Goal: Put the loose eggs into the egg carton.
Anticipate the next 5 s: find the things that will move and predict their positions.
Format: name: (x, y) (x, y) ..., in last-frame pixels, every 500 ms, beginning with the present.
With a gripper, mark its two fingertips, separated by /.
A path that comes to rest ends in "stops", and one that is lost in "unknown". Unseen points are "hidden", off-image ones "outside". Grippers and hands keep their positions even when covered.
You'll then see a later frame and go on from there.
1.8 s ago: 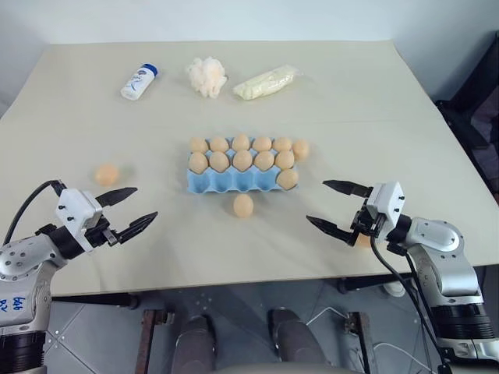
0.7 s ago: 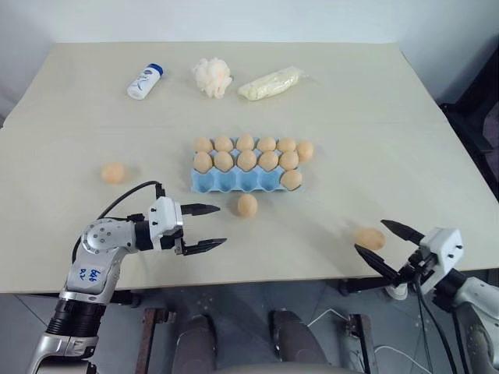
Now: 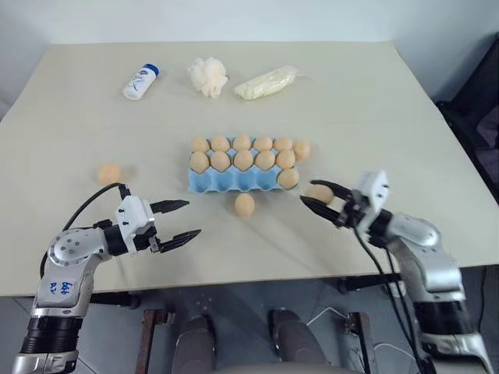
brown egg: (319, 195) (267, 177) (273, 180) (264, 178) (265, 178) (255, 178) (248, 178) (245, 178) stops
brown egg: (301, 150) (299, 150) (308, 151) (297, 149) (299, 149) (288, 148) (280, 147) (277, 147) (277, 150) (283, 150) (285, 150)
brown egg: (244, 205) (242, 206) (249, 206) (242, 205) (243, 206) (234, 206) (229, 206) stops
brown egg: (109, 173) (104, 176) (115, 171) (104, 176) (105, 175) (93, 182) (87, 185) stops
left gripper: (189, 203)/(201, 230) (187, 206)/(200, 232) (196, 190)/(211, 217) (210, 183)/(222, 210) (202, 182)/(217, 208) (200, 181)/(216, 206) stops
right gripper: (310, 182)/(299, 196) (271, 157)/(253, 177) (323, 162)/(299, 189) (372, 177)/(345, 199) (325, 142)/(306, 168) (305, 139)/(291, 167) (291, 139)/(280, 167) (294, 143)/(285, 171) (294, 134)/(279, 156) (295, 132)/(273, 150) (295, 138)/(272, 156)

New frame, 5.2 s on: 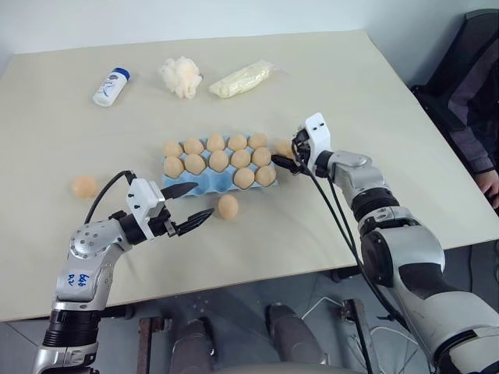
brown egg: (243, 178) (243, 178) (244, 178) (250, 175) (256, 175) (262, 175) (264, 175) (267, 175) (271, 175) (268, 176) (265, 176)
brown egg: (285, 150) (284, 139) (231, 172) (228, 177) (233, 176) (238, 176) (241, 175) (243, 175) (247, 175) (244, 176) (242, 176)
brown egg: (228, 206) (228, 206) (232, 207) (235, 207) (239, 206) (243, 205) (254, 211) (250, 200) (227, 169) (222, 176) (220, 176)
brown egg: (84, 186) (83, 187) (89, 183) (93, 180) (99, 178) (106, 176) (109, 174) (114, 173) (117, 172) (113, 173) (110, 174)
left gripper: (198, 184)/(215, 208) (172, 184)/(191, 207) (161, 194)/(179, 215) (175, 195)/(194, 218) (199, 199)/(219, 223) (224, 203)/(244, 228) (250, 192)/(271, 214) (255, 183)/(270, 199) (234, 154)/(247, 168) (194, 156)/(215, 182) (136, 170)/(159, 195)
right gripper: (293, 140)/(270, 157) (288, 129)/(269, 145) (229, 159)/(216, 181) (240, 168)/(225, 199) (275, 178)/(260, 210) (311, 187)/(295, 221) (323, 190)/(306, 224) (326, 190)/(308, 223) (325, 187)/(306, 220) (317, 182)/(299, 216) (302, 178)/(286, 215)

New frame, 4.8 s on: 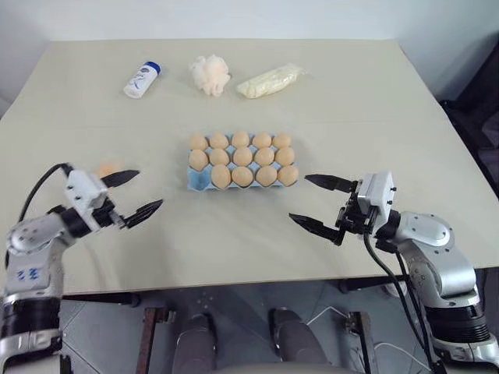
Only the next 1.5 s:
left gripper: (140, 171)/(164, 199) (131, 168)/(153, 187) (121, 165)/(142, 175) (117, 162)/(133, 165)
right gripper: (304, 177)/(288, 213) (298, 179)/(283, 216) (292, 182)/(278, 219) (287, 184)/(274, 221)

